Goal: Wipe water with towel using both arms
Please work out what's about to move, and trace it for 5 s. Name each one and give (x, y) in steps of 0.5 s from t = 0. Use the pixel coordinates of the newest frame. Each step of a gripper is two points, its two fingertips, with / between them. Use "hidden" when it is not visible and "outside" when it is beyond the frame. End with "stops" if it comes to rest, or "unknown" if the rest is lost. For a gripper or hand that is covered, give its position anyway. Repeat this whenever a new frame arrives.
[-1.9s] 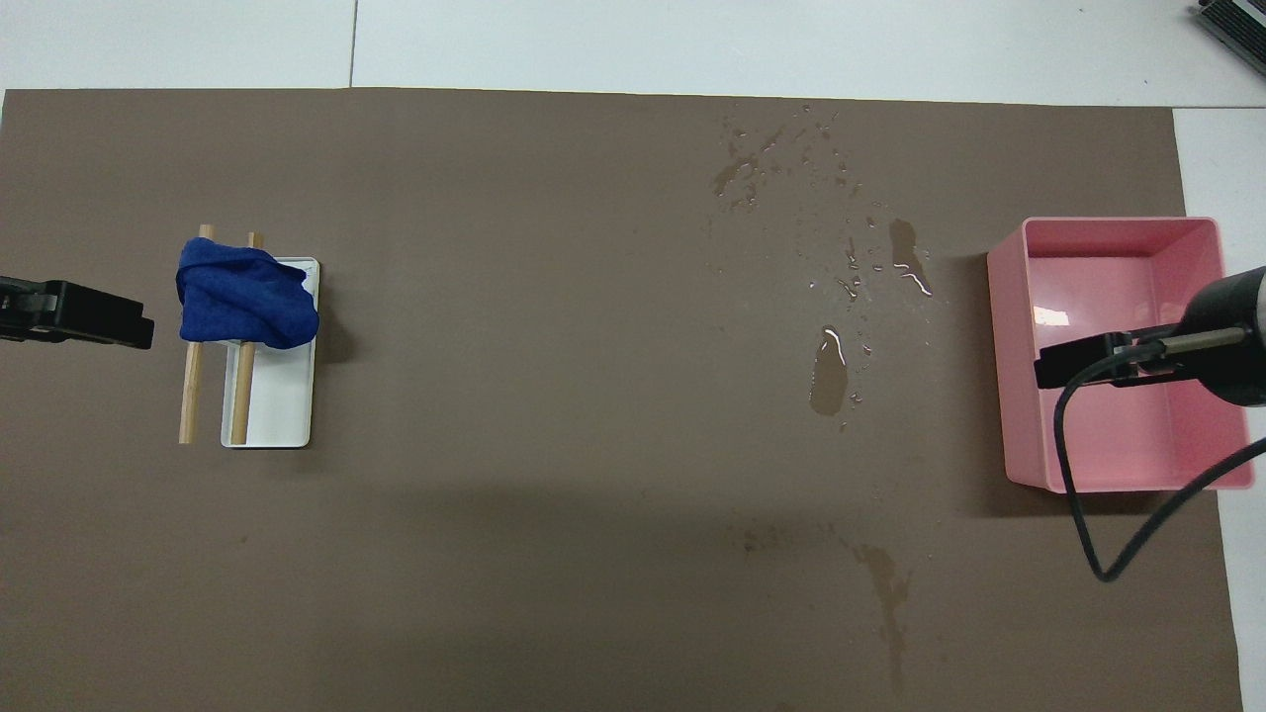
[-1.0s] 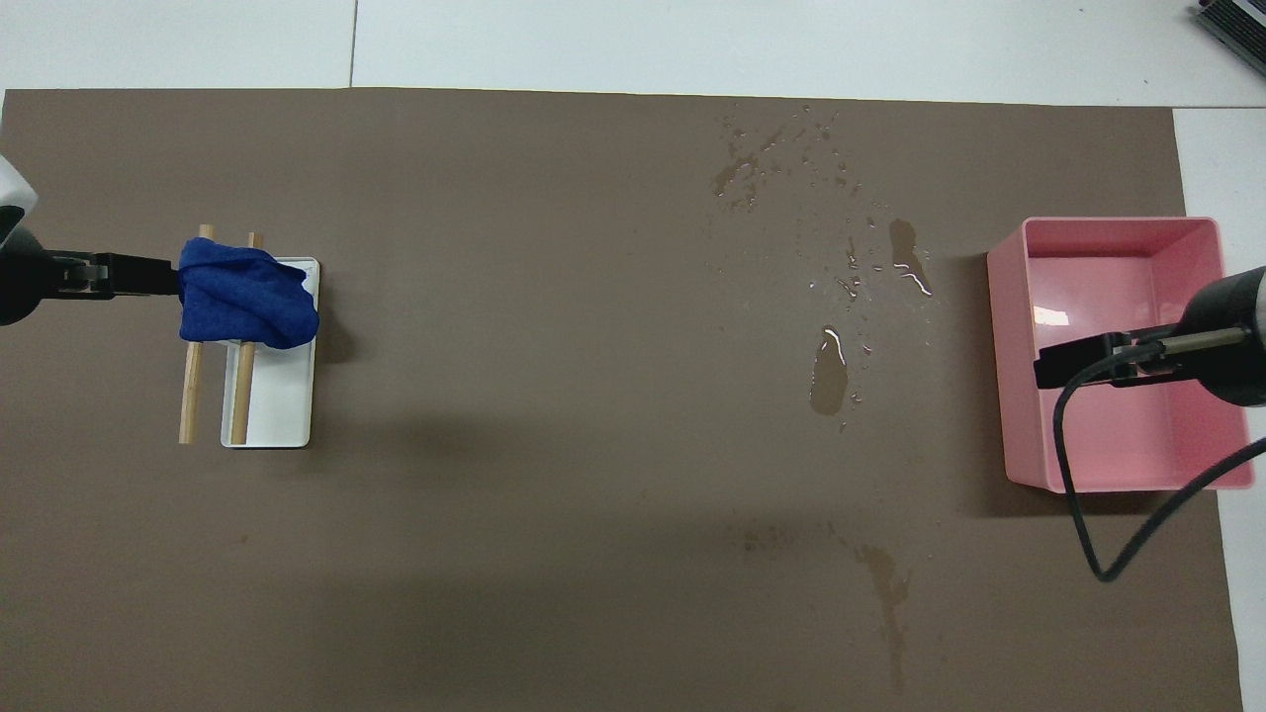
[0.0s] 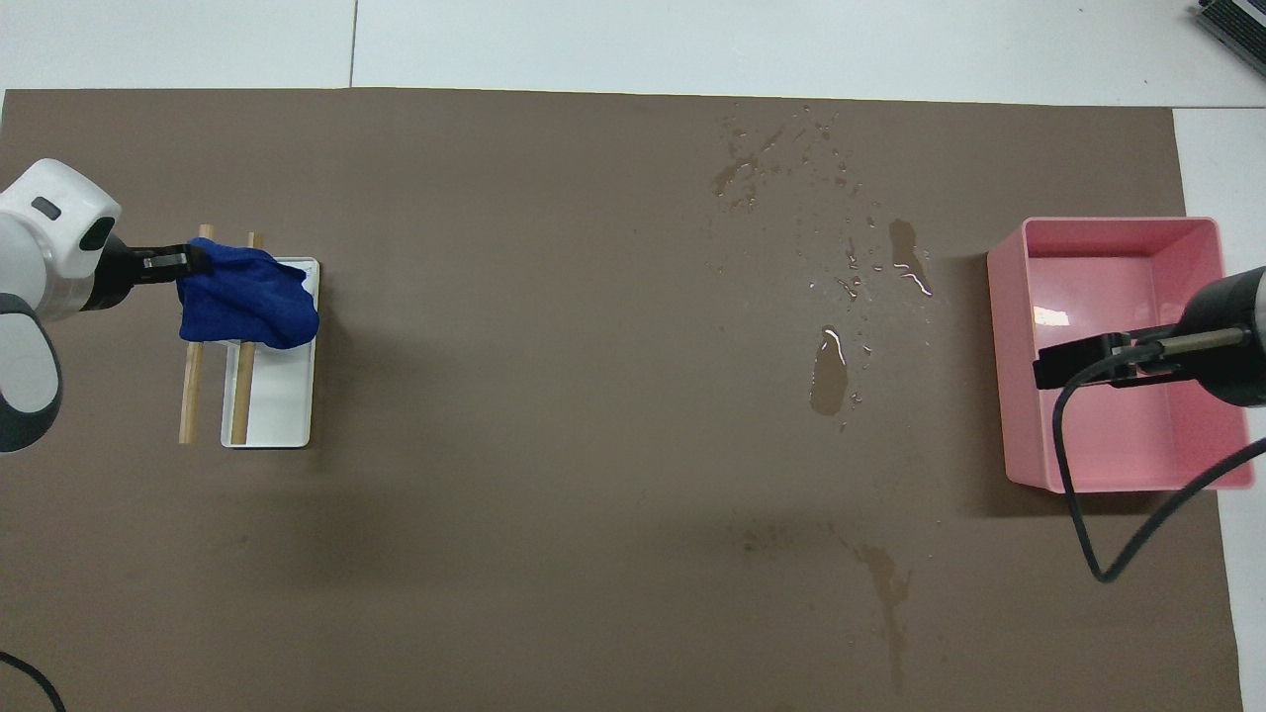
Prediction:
blue towel: (245, 295) (245, 295) (242, 297) (367, 295) (507, 289) (582, 246) (687, 303) (736, 333) (729, 333) (721, 332) (714, 354)
robot's left gripper: (202, 260)/(160, 266) (184, 262)/(180, 262) (178, 263)/(175, 265) (246, 249)/(244, 253) (453, 250)/(453, 255) (532, 223)/(535, 227) (651, 279)/(654, 284) (731, 337)/(733, 342) (749, 354)/(751, 359) (746, 351)/(748, 356) (698, 294)/(728, 370)
robot's right gripper: (1156, 364)/(1044, 373) (1156, 364)/(1044, 373) (1156, 364)/(1043, 374) (1147, 366)/(1035, 374) (1044, 396)/(952, 350) (860, 378)/(815, 279) (780, 361)/(753, 254) (765, 376)/(736, 274) (755, 351)/(739, 298) (749, 337)/(741, 313) (745, 347)/(738, 329)

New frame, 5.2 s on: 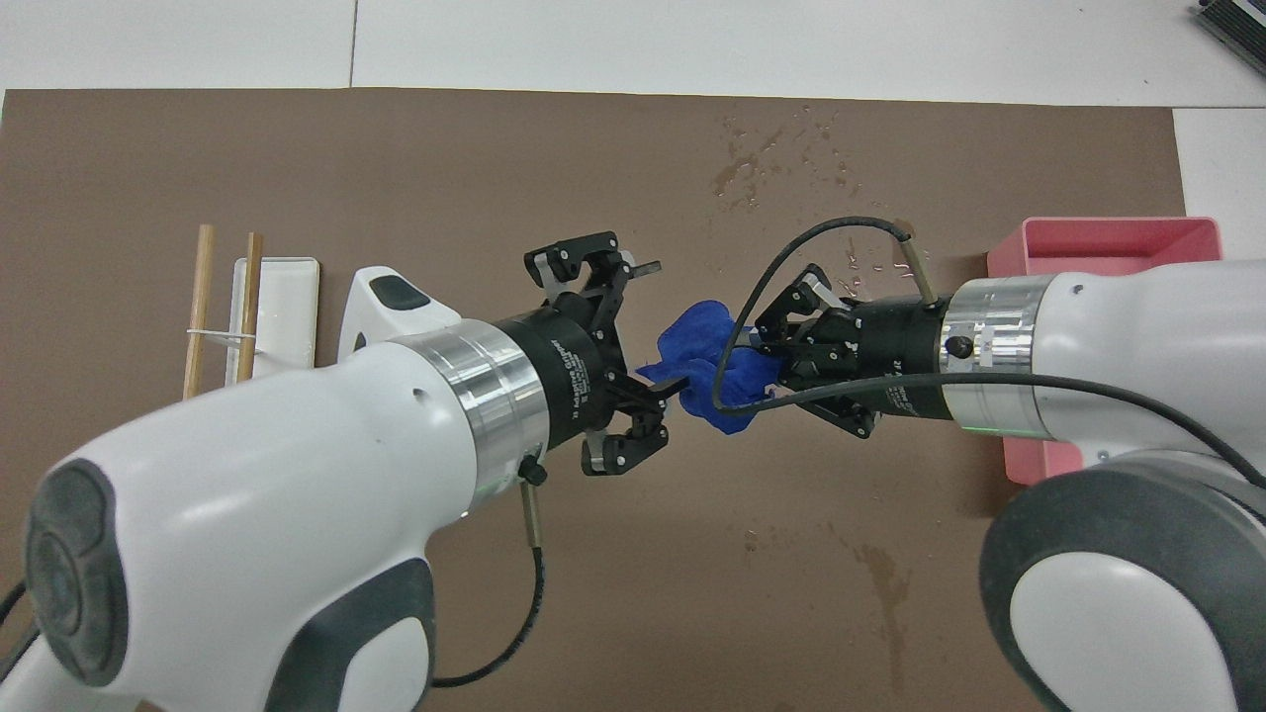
blue towel: (710, 364) (772, 399) (795, 401) (797, 394) (804, 387) (826, 369) (849, 338) (858, 327) (867, 316) (869, 295) (858, 312)
robot's left gripper: (645, 267)/(674, 371) (456, 214)/(435, 320) (300, 286)/(205, 321) (166, 341)/(47, 332) (159, 335)/(47, 319) (166, 352)/(54, 333) (166, 355)/(56, 333) (146, 353)/(36, 333) stops
robot's right gripper: (747, 363)/(737, 347) (805, 391)/(791, 382) (824, 392)/(809, 391) (812, 381)/(799, 381) (831, 368)/(818, 370) (852, 347)/(839, 349) (876, 311)/(863, 315) (883, 300)/(870, 305) (895, 288)/(882, 294) (892, 257)/(879, 263) (888, 287)/(875, 293)

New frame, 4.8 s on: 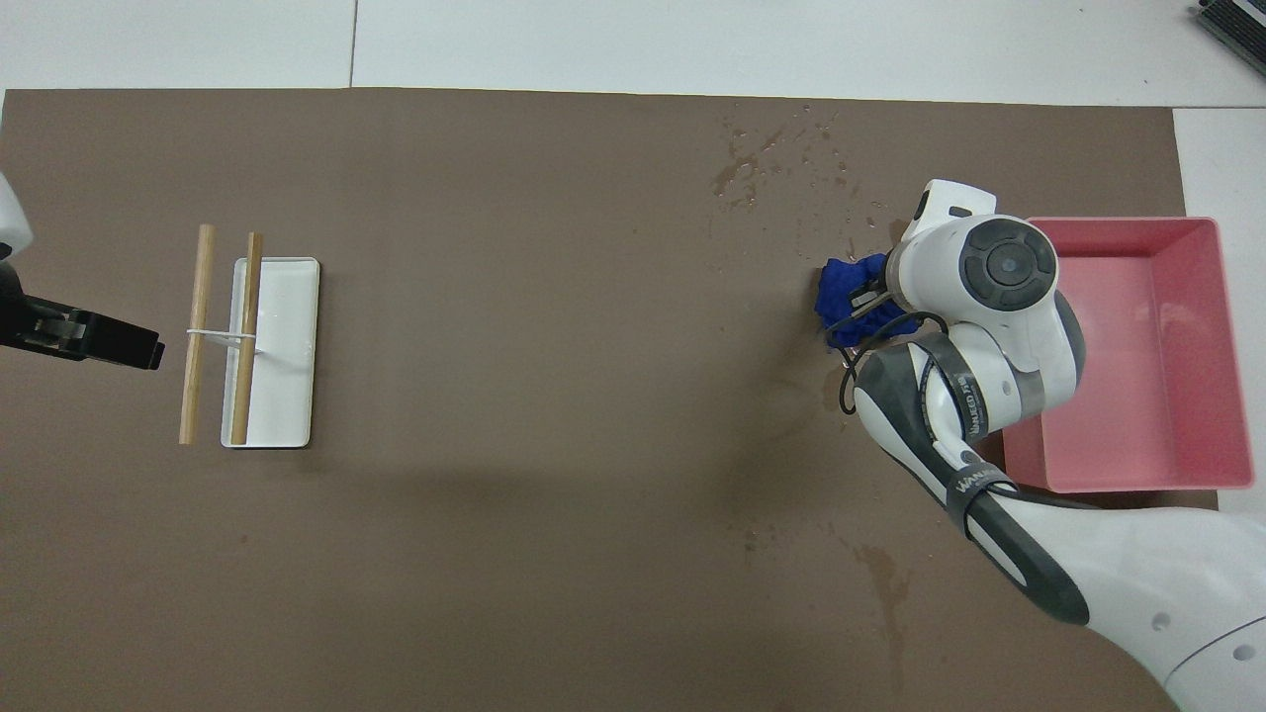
blue towel: (864, 301) (848, 331) (827, 376) (825, 389) (829, 396) (875, 355) (895, 303) (903, 265) (908, 232) (928, 170) (1016, 183)
robot's right gripper: (888, 273)/(876, 280) (875, 317)/(862, 321) (860, 365)/(847, 367) (845, 391)/(832, 394) (861, 376)/(849, 381) (898, 327)/(886, 334) (922, 267)/(911, 276) (932, 228)/(922, 239) (935, 191)/(925, 202) (960, 136)/(950, 149) (1045, 138)/(1034, 153)

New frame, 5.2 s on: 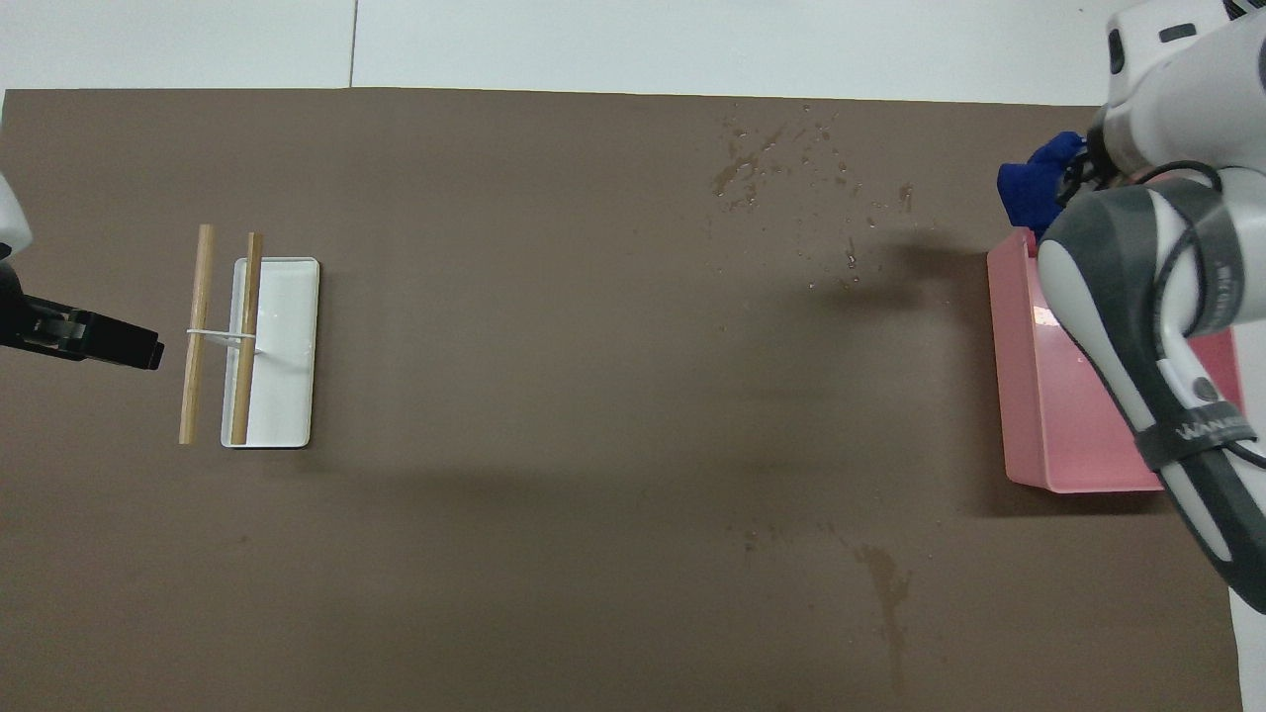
blue towel: (1044, 188) (1155, 287) (1128, 359) (1098, 378) stops
robot's right gripper: (1092, 153)/(1080, 168) (1207, 247)/(1193, 260) (1166, 332)/(1153, 342) (1135, 352)/(1118, 362) (1185, 308)/(1112, 343) (1218, 335)/(1121, 358) (1145, 353)/(1045, 361) (1124, 362)/(1024, 371) (1062, 359)/(963, 369) (1093, 337)/(988, 349) (1114, 338)/(1012, 348)

